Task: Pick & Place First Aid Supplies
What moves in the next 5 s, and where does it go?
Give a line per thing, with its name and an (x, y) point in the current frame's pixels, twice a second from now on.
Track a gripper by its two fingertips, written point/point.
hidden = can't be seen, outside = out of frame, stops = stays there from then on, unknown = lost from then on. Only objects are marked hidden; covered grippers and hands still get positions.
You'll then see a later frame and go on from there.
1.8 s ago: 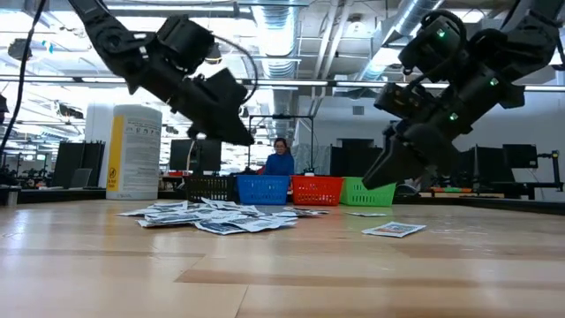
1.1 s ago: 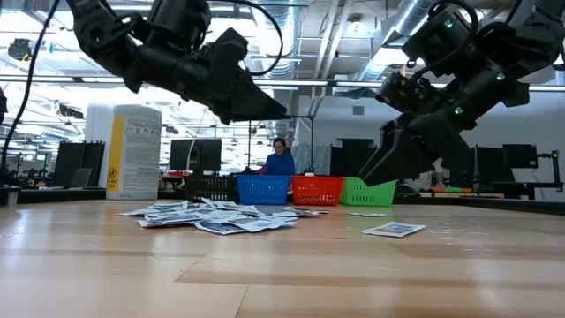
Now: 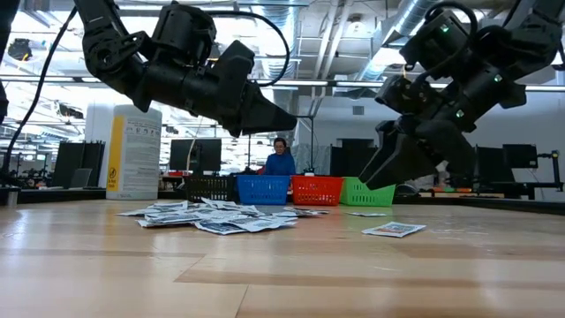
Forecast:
robot's right gripper: (369, 187)/(361, 180) (364, 235)/(357, 226) (364, 234)/(362, 232) (366, 180)/(366, 180) (374, 127)/(374, 127) (375, 193)/(371, 189) (372, 240)/(368, 233) (371, 237)/(371, 237) (367, 195)/(367, 195) (381, 176)/(381, 175) (384, 232)/(382, 225)

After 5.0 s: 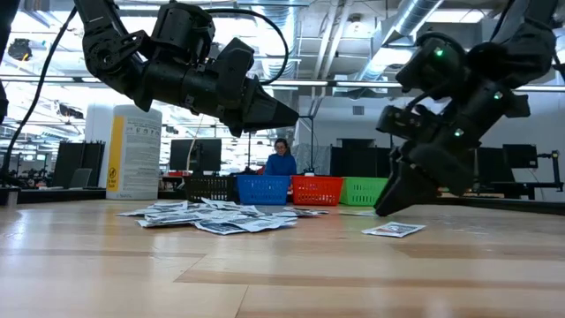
white medicine packet: (364, 213) (360, 210) (357, 150) (329, 103) (314, 98) (313, 99) (313, 97) (314, 101) (316, 110) (295, 114) (246, 133)
robot's left gripper: (294, 121)/(296, 118) (294, 121)/(296, 118) (296, 118)/(298, 110) (306, 100)/(308, 91) (306, 100)/(308, 91) (307, 98)/(309, 89) (307, 100)/(308, 91) (307, 99)/(307, 99) (305, 106)/(305, 106) (299, 113)/(299, 113) (227, 115)/(227, 115)
robot's right gripper: (384, 232)/(382, 225) (384, 227)/(384, 227) (370, 156)/(370, 156) (345, 110)/(345, 110) (330, 108)/(330, 108) (330, 110)/(330, 110) (328, 106)/(328, 106) (331, 111)/(331, 111) (337, 118)/(337, 118) (363, 143)/(363, 135) (394, 172)/(394, 164)

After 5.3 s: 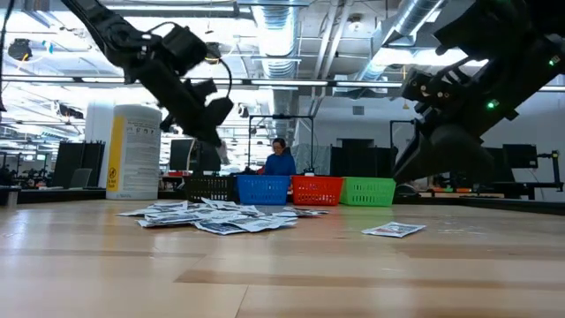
white medicine packet: (394, 230) (394, 230) (394, 230) (394, 230) (380, 227) (367, 223) (356, 212) (355, 167) (347, 122) (331, 84) (325, 77)
robot's left gripper: (218, 145)/(218, 145) (213, 158)/(217, 158) (229, 151)/(236, 151) (262, 123)/(267, 121) (268, 113)/(272, 110) (269, 110)/(273, 106) (270, 109)/(274, 104) (278, 95)/(281, 88) (285, 94)/(288, 79) (305, 88)/(308, 69) (310, 79)/(312, 60)
robot's right gripper: (396, 180)/(395, 172) (392, 179)/(391, 172) (396, 184)/(391, 176) (396, 173)/(384, 172) (406, 220)/(389, 218) (405, 261)/(392, 258) (382, 253)/(381, 252) (377, 188)/(377, 188) (353, 107)/(353, 107) (347, 87)/(347, 87) (340, 79)/(340, 79)

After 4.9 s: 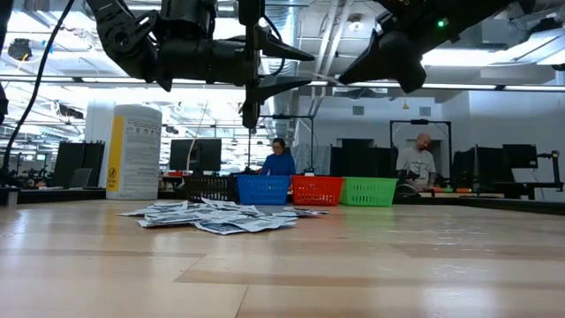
white medicine packet: (326, 79) (320, 70) (315, 66) (311, 64) (311, 66) (308, 91) hidden hidden hidden hidden hidden
white medicine packet: (303, 211) (303, 211) (303, 211) (303, 211) (303, 211) (303, 211) (303, 211) (303, 211) (303, 211) (299, 210) (304, 192)
robot's left gripper: (310, 79)/(312, 60) (310, 80)/(312, 60) (309, 79)/(311, 62) (310, 71)/(312, 57) (311, 65)/(311, 64) (305, 84)/(305, 84) (249, 110)/(249, 110) (206, 136)/(206, 136) (211, 145)/(216, 143) (240, 124)/(244, 118) (246, 109)/(249, 103)
robot's right gripper: (342, 81)/(342, 81) (334, 68)/(334, 68) (333, 67)/(333, 67) (327, 61)/(327, 61) (327, 60)/(327, 60) (331, 71)/(332, 66) (348, 104)/(348, 98) (338, 105)/(336, 102) (327, 165)/(326, 161) (318, 217)/(318, 211) (316, 243)/(316, 241)

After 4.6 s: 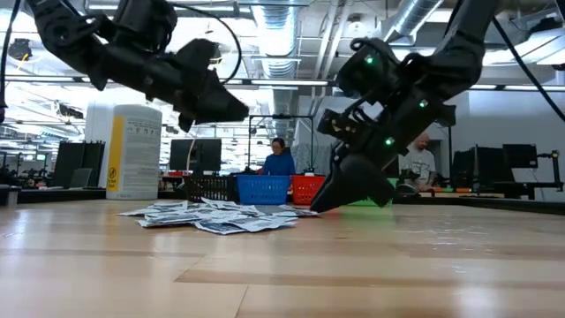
white medicine packet: (298, 210) (305, 187) (312, 164) (319, 141) (317, 115) (314, 97) (311, 96) (311, 85) (258, 107) (218, 144) (212, 171)
robot's left gripper: (244, 117)/(247, 111) (247, 109)/(249, 103) (247, 108)/(249, 103) (273, 118)/(277, 105) (303, 109)/(309, 91) (301, 110)/(309, 93) (305, 99)/(308, 91) (306, 87)/(307, 87) (245, 97)/(245, 97) (215, 135)/(215, 135) (214, 138)/(217, 137)
robot's right gripper: (320, 230)/(320, 223) (316, 242)/(316, 241) (328, 213)/(328, 213) (330, 141)/(330, 141) (335, 114)/(335, 114) (331, 100)/(331, 100) (326, 96)/(326, 96) (330, 114)/(331, 110) (348, 146)/(347, 137) (342, 155)/(342, 148) (341, 154)/(341, 148)

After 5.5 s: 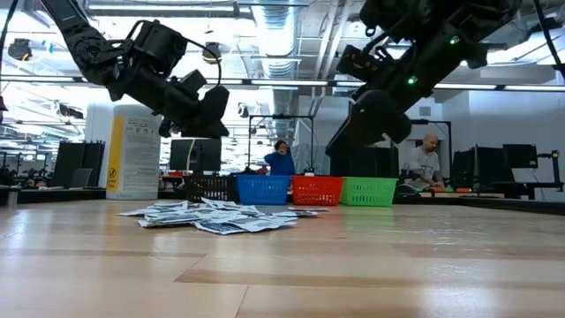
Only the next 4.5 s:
wrapped adhesive bandage: (309, 208) (309, 208) (309, 208) (309, 208) (310, 208) (316, 181) (310, 127) (293, 79) (285, 62) (280, 58)
robot's left gripper: (221, 135)/(228, 134) (239, 126)/(244, 124) (242, 122)/(246, 119) (242, 121)/(247, 118) (245, 120)/(249, 117) (247, 118)/(251, 114) (253, 106)/(252, 110) (257, 82)/(253, 90) (261, 62)/(257, 69) (266, 43)/(262, 49)
robot's right gripper: (328, 155)/(329, 151) (312, 199)/(314, 193) (318, 229)/(319, 224) (317, 235)/(318, 233) (317, 230)/(317, 230) (322, 183)/(322, 183) (312, 123)/(312, 123) (293, 64)/(293, 64) (289, 53)/(289, 53) (286, 53)/(286, 53)

